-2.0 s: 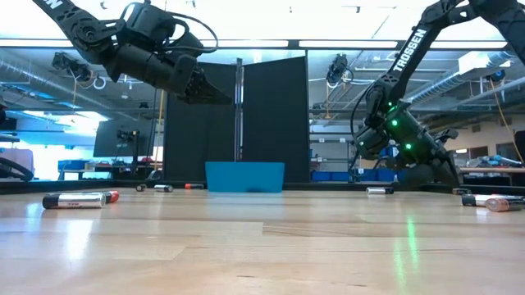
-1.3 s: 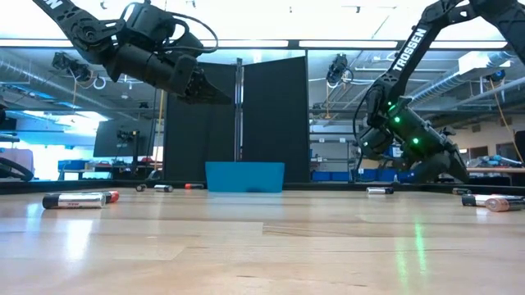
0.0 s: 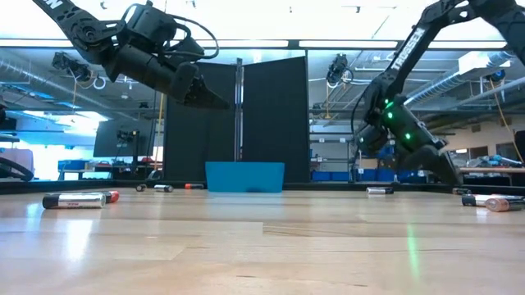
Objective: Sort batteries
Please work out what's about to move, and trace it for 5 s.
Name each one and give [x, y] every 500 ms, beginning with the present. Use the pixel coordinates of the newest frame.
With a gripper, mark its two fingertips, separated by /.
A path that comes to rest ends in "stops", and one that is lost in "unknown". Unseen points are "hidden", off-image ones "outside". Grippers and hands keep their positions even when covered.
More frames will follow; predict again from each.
copper and black battery: [462, 192] [462, 192] [462, 192] [462, 192] [462, 192] [462, 192] [461, 192] [446, 192] [420, 192] [395, 191] [390, 191]
robot's right gripper: [458, 185]/[458, 185] [454, 163]/[454, 163] [450, 173]/[450, 173] [446, 165]/[446, 165] [450, 184]/[451, 184] [466, 182]/[467, 182] [462, 187]/[463, 187] [448, 192]/[448, 192] [423, 184]/[428, 184] [388, 179]/[404, 182] [380, 193]/[398, 195]

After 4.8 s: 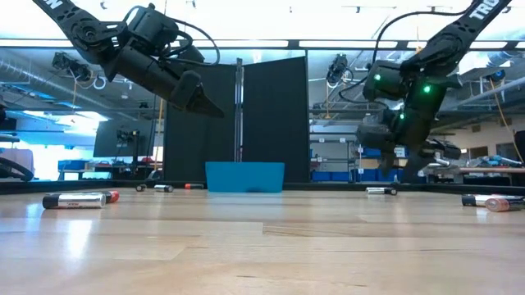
copper and black battery: [390, 191] [390, 191] [390, 191] [390, 191] [368, 172] [285, 119] [260, 135] hidden hidden hidden hidden
silver and black battery: [379, 190] [376, 190] [373, 190] [370, 189] stops
robot's left gripper: [223, 114]/[223, 114] [222, 115]/[222, 115] [222, 115]/[222, 115] [222, 116]/[222, 116] [227, 101]/[227, 101] [220, 95]/[220, 94] stops
robot's right gripper: [384, 178]/[402, 181] [381, 192]/[398, 194] [379, 182]/[390, 182] [388, 197]/[394, 196] [360, 171]/[363, 171] [281, 117]/[284, 119] [255, 136]/[258, 136] [261, 175]/[264, 175] [259, 176]/[264, 177] [253, 149]/[259, 151] [272, 100]/[273, 100]

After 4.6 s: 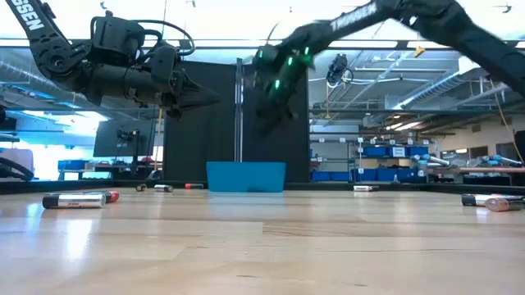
red and black battery: [509, 199] [509, 199] [509, 199] [509, 199] [509, 199] [509, 199] [494, 188] [411, 135] [328, 82] [276, 39] [276, 35]
robot's left gripper: [220, 97]/[220, 97] [219, 98]/[219, 98] [219, 99]/[219, 99] [219, 102]/[219, 101] [219, 103]/[219, 103] [219, 103]/[219, 103] [220, 107]/[220, 107] [230, 87]/[230, 86] [236, 63]/[235, 61] [250, 56]/[248, 45] [269, 44]/[268, 32]
robot's right gripper: [253, 133]/[258, 135] [276, 101]/[276, 102] [319, 123]/[319, 123] [456, 145]/[462, 145] [498, 178]/[518, 175] [515, 206]/outside [507, 196]/[514, 196] [397, 138]/[400, 140] [295, 80]/[296, 83] [276, 36]/[276, 40] [276, 31]/[276, 36]

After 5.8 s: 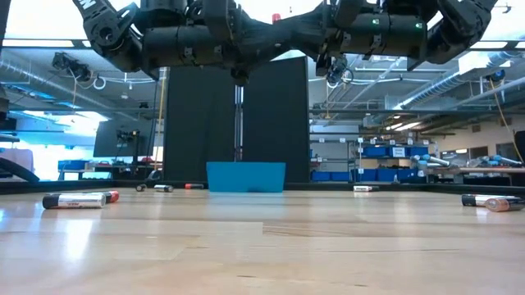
red and black battery: [276, 30] [276, 29] [276, 25] [240, 33] [139, 49] hidden hidden hidden hidden hidden hidden
robot's left gripper: [290, 43]/[290, 32] [290, 41]/[290, 36] [288, 38]/[288, 35] [257, 47]/[256, 44] [139, 73]/[134, 67] outside outside outside outside outside outside
robot's right gripper: [276, 27]/[276, 32] [276, 27]/[276, 31] [281, 14]/[280, 30] [300, 29]/[302, 40] [304, 77]/[305, 78] [304, 93]/[305, 94] stops

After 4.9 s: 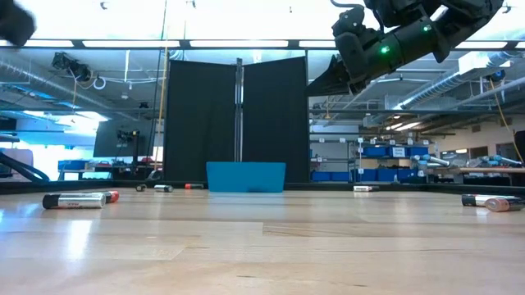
silver and black battery: [163, 188] [163, 188] [163, 188] [163, 188] [163, 188] [161, 188] [173, 180] [220, 124] [260, 72] [268, 66] [276, 60]
robot's left gripper: outside [106, 93]/[105, 92] [150, 132]/[149, 132] [159, 173]/[158, 173] [164, 178]/[156, 180] [156, 187]/[147, 189] [155, 185]/[154, 186] [224, 138]/[224, 137] [268, 72]/[267, 69] [276, 75]/[276, 72] [282, 68]/[281, 64]
robot's right gripper: [304, 94]/[305, 94] [304, 94]/[304, 94] [310, 105]/[310, 105] [311, 104]/[311, 104] [313, 107]/[313, 107] [314, 108]/[314, 108] [314, 109]/[314, 109] [315, 102]/[315, 102] [285, 62]/[286, 70] [277, 48]/[279, 61] [277, 46]/[278, 60]

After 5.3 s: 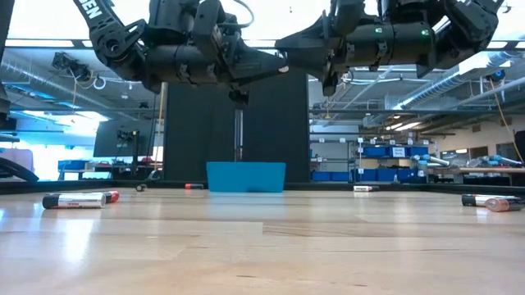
robot's left gripper: [285, 65]/[284, 62] [285, 68]/[284, 62] [283, 83]/[283, 76] [283, 83]/[283, 78] [282, 86]/[282, 80] [282, 86]/[282, 80] [282, 86]/[282, 80] [281, 84]/[282, 78] [266, 65]/[265, 58] [261, 44]/[258, 36] [251, 54]/[248, 47]
robot's right gripper: [277, 46]/[277, 55] [279, 45]/[279, 51] [315, 47]/[316, 52] [442, 44]/[443, 51] outside outside outside outside outside [386, 78]/[388, 86] [351, 138]/[355, 139]

